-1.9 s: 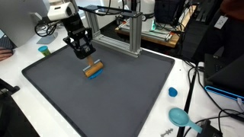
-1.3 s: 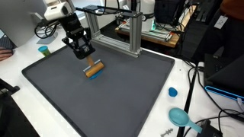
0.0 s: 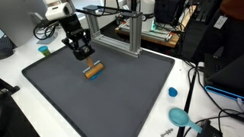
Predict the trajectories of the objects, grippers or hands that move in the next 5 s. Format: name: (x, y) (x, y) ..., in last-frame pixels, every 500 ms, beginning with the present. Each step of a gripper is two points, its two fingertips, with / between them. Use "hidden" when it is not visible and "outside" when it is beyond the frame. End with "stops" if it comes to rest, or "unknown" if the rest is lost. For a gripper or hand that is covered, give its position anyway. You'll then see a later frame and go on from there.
wooden roller with handle: (92, 67) (92, 68) (94, 69) (96, 70) (95, 73) (94, 76) (91, 72) (88, 68) (85, 65) (87, 64) (95, 61)
gripper: (82, 55)/(89, 51) (83, 56)/(89, 51) (84, 56)/(90, 52) (88, 58)/(93, 53) (96, 63)/(101, 58) (87, 60)/(94, 57) (83, 57)/(91, 54) (79, 55)/(87, 52) (75, 51)/(83, 49) (78, 52)/(86, 49) (88, 39)/(98, 38)

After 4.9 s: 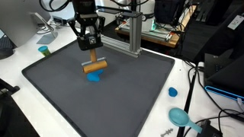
wooden roller with handle: (94, 62) (97, 56) (94, 53) (92, 51) (104, 48) (106, 42) (111, 27) (114, 25) (116, 25) (119, 26) (121, 26)
gripper: (86, 45)/(96, 43) (89, 36)/(100, 35) (85, 38)/(96, 38) (85, 30)/(94, 31) (99, 26)/(107, 28) (99, 22)/(107, 24) (107, 2)/(115, 3) (108, 4)/(115, 5) (112, 5)/(118, 7) (115, 7)/(122, 8) (117, 7)/(124, 9)

